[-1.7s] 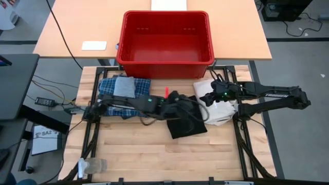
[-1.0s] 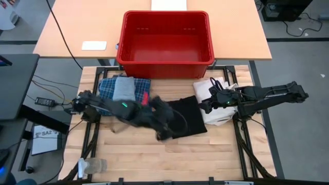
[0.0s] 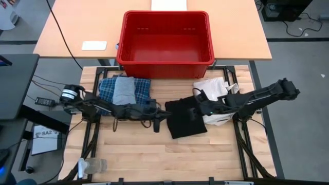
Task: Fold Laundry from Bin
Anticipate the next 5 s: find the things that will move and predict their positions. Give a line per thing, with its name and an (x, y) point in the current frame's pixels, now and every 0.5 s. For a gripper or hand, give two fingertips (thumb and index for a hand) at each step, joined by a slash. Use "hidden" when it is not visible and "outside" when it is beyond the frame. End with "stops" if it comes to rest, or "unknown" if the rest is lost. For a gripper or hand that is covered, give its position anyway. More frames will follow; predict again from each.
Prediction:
black folded garment: (186, 117) (186, 117) (182, 116) (179, 116) (180, 116) (181, 116) (182, 116) (181, 115) (180, 112) (172, 101) (155, 94)
robot's left gripper: (172, 113)/(172, 114) (177, 103)/(177, 104) (166, 102)/(167, 103) (166, 102)/(168, 103) (162, 112)/(169, 117) (163, 116)/(171, 119) (168, 116)/(172, 118) (175, 119)/(175, 120) (173, 109)/(174, 110) (169, 100)/(169, 101) (148, 84)/(149, 85)
robot's right gripper: (186, 111)/(190, 109) (184, 103)/(187, 102) (192, 101)/(195, 100) (194, 103)/(198, 102) (191, 116)/(199, 113) (187, 118)/(195, 116) (184, 118)/(190, 116) (185, 119)/(186, 118) (184, 114)/(184, 114) (176, 106)/(177, 106) (159, 92)/(159, 92)

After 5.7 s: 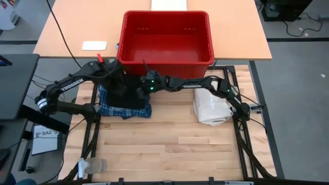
black folded garment: (126, 92) (126, 92) (125, 93) (131, 97) (139, 103) (148, 108) (170, 124) (174, 128) (173, 129) (173, 131) (172, 132)
blue plaid folded garment: (124, 97) (124, 97) (124, 98) (131, 102) (139, 108) (147, 113) (167, 126) (171, 129) stops
robot's left gripper: (114, 89)/(116, 90) (106, 92)/(113, 95) (112, 78)/(120, 81) (116, 89)/(123, 90) (124, 97)/(130, 97) (139, 110)/(144, 110) (162, 122)/(167, 126) (171, 120)/(175, 127) (160, 137)/(163, 145) (163, 143)/(166, 151) (157, 107)/(161, 113)
robot's right gripper: (134, 93)/(134, 92) (136, 99)/(140, 97) (139, 94)/(143, 90) (131, 97)/(133, 93) (140, 108)/(142, 106) (159, 118)/(161, 115) (181, 133)/(182, 130) (184, 127)/(185, 124) (174, 118)/(174, 118) (174, 117)/(174, 117) (178, 97)/(178, 97)

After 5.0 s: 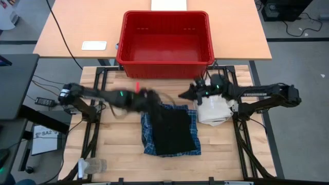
red plastic bin: (166, 44) (166, 44) (166, 44) (163, 55) (162, 59) (160, 62) stops
white tote bag: (213, 101) (213, 101) (213, 101) (214, 107) (214, 110) stops
robot's left gripper: (157, 107)/(161, 113) (146, 64)/(148, 72) (141, 62)/(144, 72) (143, 82)/(144, 90) (140, 88)/(141, 97) (133, 87)/(139, 94) (137, 106)/(143, 114) (139, 119)/(146, 127) (138, 141)/(143, 148) (136, 140)/(144, 147) (140, 139)/(148, 146)
robot's right gripper: (178, 97)/(178, 97) (187, 71)/(188, 66) (181, 69)/(183, 64) (182, 86)/(183, 81) (179, 94)/(181, 88) (183, 78)/(186, 73) (186, 95)/(189, 89) (183, 117)/(186, 111) (184, 142)/(189, 136) (197, 140)/(204, 136) (193, 136)/(198, 134)

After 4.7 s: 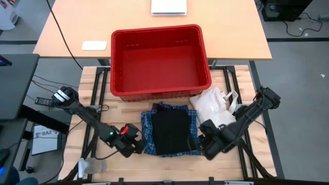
robot's left gripper: (138, 136)/(146, 143) (140, 139)/(148, 145) (141, 136)/(149, 139) (146, 131)/(152, 134) (151, 131)/(156, 134) (149, 132)/(155, 135) (149, 132)/(155, 135) (148, 136)/(153, 139) (148, 137)/(153, 140) (150, 135)/(154, 138) (153, 135)/(153, 136)
robot's right gripper: (201, 137)/(208, 134) (192, 137)/(196, 137) (192, 136)/(198, 136) (191, 132)/(198, 133) (183, 135)/(190, 134) (196, 136)/(203, 133) (196, 135)/(203, 133) (198, 139)/(205, 138) (185, 135)/(191, 134) (174, 136)/(179, 136) (172, 134)/(173, 134)

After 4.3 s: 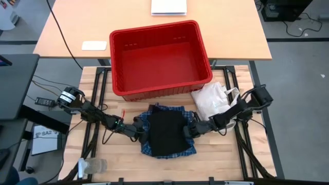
black folded garment: (168, 133) (168, 132) (168, 132) (170, 125) (172, 102) (170, 74) (160, 54) (158, 57) (158, 61) stops
blue plaid folded garment: (167, 132) (167, 132) (167, 132) (169, 127) (170, 105) (168, 77) (160, 57) (159, 60) (157, 65) stops
hand on the right: outside outside outside outside outside outside outside (186, 177)/(201, 173) (194, 178)/(210, 174) (200, 183)/(215, 179) outside
robot's left gripper: (149, 136)/(153, 139) (151, 135)/(153, 136) (156, 136)/(156, 136) (160, 133)/(160, 134) (162, 112)/(162, 112) (158, 81)/(159, 81) (147, 60)/(148, 60) (144, 65)/(146, 65) (137, 65)/(142, 64) (133, 39)/(137, 42) (149, 62)/(149, 65)
robot's right gripper: (177, 135)/(182, 136) (172, 134)/(175, 134) (171, 134)/(172, 134) (178, 131)/(179, 131) (178, 113)/(179, 113) (179, 80)/(180, 80) (168, 58)/(169, 58) (171, 57)/(174, 58) (177, 50)/(183, 52) (176, 52)/(181, 52) (179, 65)/(181, 63)

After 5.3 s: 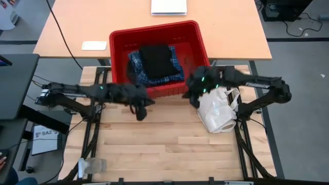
black folded garment: (158, 61) (157, 57) (156, 52) (154, 45) (153, 38) (150, 27) (149, 23) stops
blue plaid folded garment: (156, 65) (155, 61) (153, 56) (152, 49) (151, 42) (149, 32) (148, 28) stops
red plastic bin: (159, 60) (158, 56) (157, 51) (156, 44) (155, 36) (151, 25) (150, 21) stops
robot's left gripper: (155, 100)/(156, 100) (149, 102)/(149, 102) (145, 87)/(145, 88) (141, 71)/(141, 72) (139, 59)/(140, 59) (137, 42)/(137, 42) (142, 38)/(142, 38) (159, 58)/(159, 58) (159, 92)/(159, 92) (155, 114)/(155, 114) (142, 109)/(142, 109)
robot's right gripper: (182, 96)/(182, 96) (181, 100)/(181, 100) (179, 86)/(179, 86) (180, 76)/(180, 76) (180, 65)/(180, 65) (180, 53)/(180, 53) (181, 50)/(181, 50) (183, 64)/(183, 64) (188, 90)/(188, 90) (192, 104)/(192, 104) (193, 116)/(193, 116)

